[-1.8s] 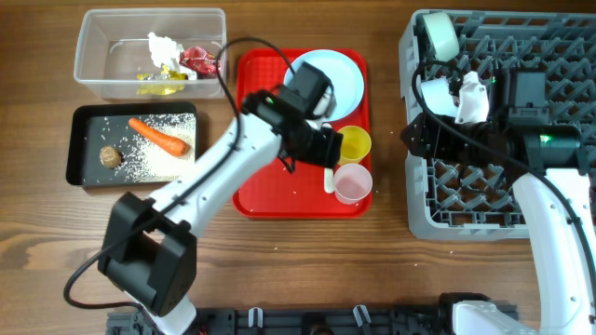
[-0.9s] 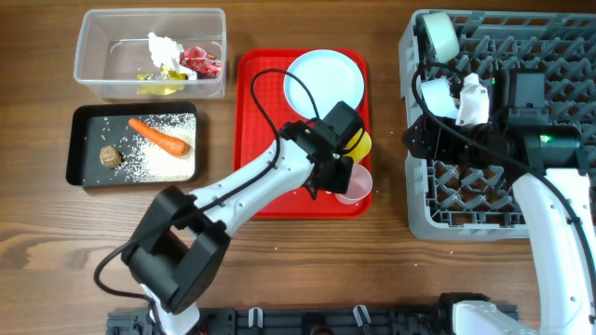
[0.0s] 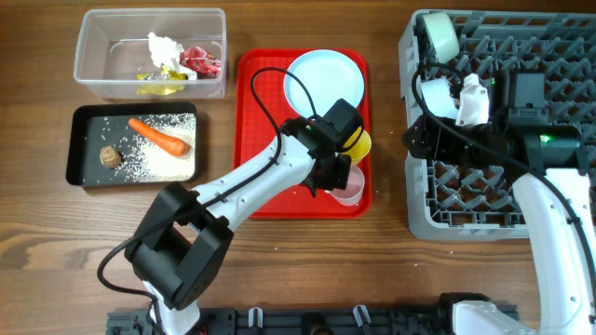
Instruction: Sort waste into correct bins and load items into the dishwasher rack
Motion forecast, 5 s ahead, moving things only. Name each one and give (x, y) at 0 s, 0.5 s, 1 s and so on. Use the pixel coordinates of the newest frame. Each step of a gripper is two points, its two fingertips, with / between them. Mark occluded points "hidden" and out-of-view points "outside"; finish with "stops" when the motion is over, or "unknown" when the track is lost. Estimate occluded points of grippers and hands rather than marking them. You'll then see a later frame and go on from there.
pink cup: (347, 185) (315, 136) (320, 130) (325, 125) (331, 119) (329, 116) (328, 112) (331, 96) (333, 90) (347, 83) (391, 82)
robot's left gripper: (330, 180)/(330, 180) (298, 136)/(298, 136) (307, 121)/(307, 121) (314, 118)/(314, 118) (318, 119)/(318, 119) (320, 118)/(320, 118) (321, 110)/(321, 110) (325, 94)/(325, 94) (324, 93)/(325, 93) (316, 89)/(327, 86) (275, 103)/(298, 94)
robot's right gripper: (404, 137)/(442, 145) (386, 134)/(419, 135) (362, 136)/(375, 117) (354, 134)/(358, 108) (337, 133)/(334, 107) (322, 133)/(322, 111) (320, 131)/(322, 109) (315, 119)/(320, 94) (315, 113)/(321, 94) (332, 104)/(339, 89) (381, 96)/(401, 94)

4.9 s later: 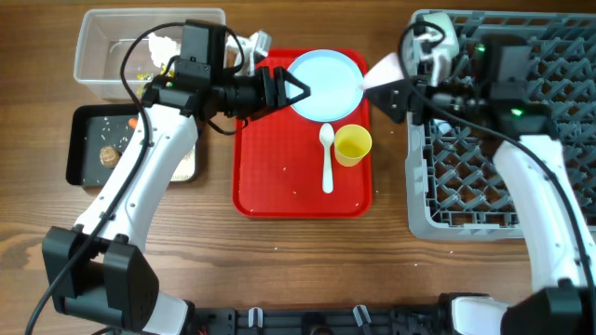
pink cup: (385, 75) (415, 111) (445, 146) (469, 173) (466, 170) (463, 166) (455, 174) (448, 182) stops
robot's left gripper: (285, 101)/(306, 92) (260, 107)/(289, 100) (284, 131)/(312, 128) (268, 126)/(298, 123) (267, 123)/(298, 121) (266, 124)/(297, 121) (266, 124)/(297, 121) (266, 124)/(297, 122) (266, 125)/(300, 124) (310, 127)/(340, 132) (331, 127)/(346, 130)
robot's right gripper: (368, 94)/(385, 89) (427, 116)/(453, 122) (454, 145)/(481, 159) (451, 173)/(480, 188) (449, 169)/(477, 183) (445, 166)/(473, 179) (444, 166)/(473, 180) (443, 166)/(475, 181) (459, 138)/(494, 154) (460, 128)/(500, 142) (453, 135)/(494, 148)

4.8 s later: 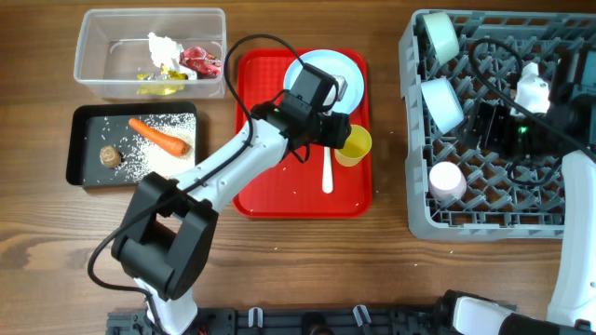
yellow cup: (352, 145) (352, 145) (352, 142) (339, 127) (320, 104) (324, 108) (323, 105) (323, 102) (325, 98) (402, 112) (473, 146)
robot's left gripper: (329, 126)/(348, 131) (331, 131)/(343, 134) (336, 135)/(336, 135) (300, 106)/(300, 106) (302, 104)/(302, 104) (306, 107)/(306, 107) (307, 105)/(307, 105) (304, 105)/(308, 102) (286, 108)/(303, 100) (256, 115)/(282, 105) (274, 127)/(303, 122)
robot's right gripper: (455, 132)/(496, 146) (453, 134)/(494, 147) (453, 134)/(495, 147) (433, 121)/(467, 127) (373, 117)/(386, 100) (338, 129)/(348, 109) (325, 123)/(333, 111) (325, 121)/(332, 110) (328, 116)/(339, 108) (404, 128)/(430, 134) (474, 158)/(505, 173)

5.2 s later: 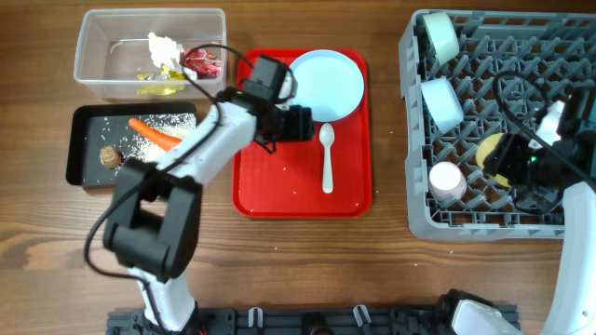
yellow cup: (496, 157) (499, 170) (494, 175) stops
robot's left gripper: (285, 134)/(314, 132) (296, 141)/(328, 142) (296, 141)/(327, 142) (296, 141)/(328, 142) (295, 140)/(330, 142) (281, 99)/(322, 106) (212, 113)/(254, 103) (205, 121)/(248, 109) stops
robot's right gripper: (488, 162)/(519, 179) (490, 170)/(521, 188) (487, 168)/(516, 185) (480, 161)/(520, 185) (489, 121)/(532, 145) (443, 114)/(489, 126) (356, 78)/(391, 83) (349, 101)/(369, 108) (350, 104)/(367, 110) (350, 101)/(359, 105) (351, 104)/(357, 107)

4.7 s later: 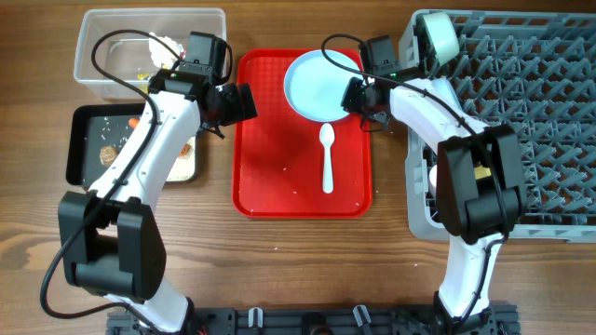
light blue plate: (323, 86) (335, 71) (347, 57) (389, 42) (469, 24) (510, 9) hidden hidden hidden (489, 51) (491, 49)
white plastic spoon: (327, 156) (330, 164) (333, 172) (334, 177) stops
robot's right gripper: (349, 104)/(359, 108) (352, 105)/(352, 105) (356, 102)/(356, 102) (439, 32)/(440, 32) (567, 23)/(568, 23) (579, 1)/(580, 1) (550, 5)/(550, 5) (528, 16)/(540, 14) (506, 23)/(559, 20) (417, 39)/(472, 39) (321, 155)/(359, 157)

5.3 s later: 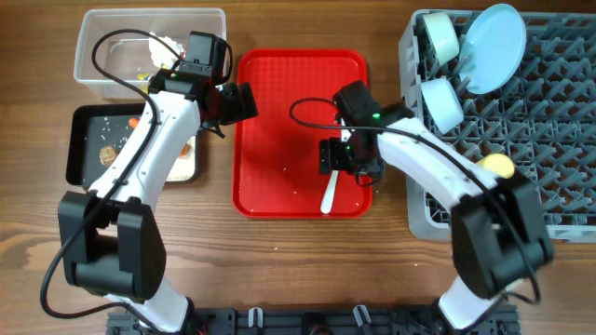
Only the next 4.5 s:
white plastic spoon: (334, 177) (334, 177) (335, 177) (346, 172) (402, 160) (459, 147) (497, 137) (522, 128) (514, 136) (506, 143)
robot's right gripper: (322, 168)/(354, 170) (326, 177)/(339, 177) (332, 175)/(340, 175) (342, 167)/(345, 167) (344, 167)/(345, 167) (413, 118)/(414, 118) (560, 129)/(560, 129) (536, 121)/(537, 122) (531, 111)/(537, 134) (529, 81)/(549, 110)

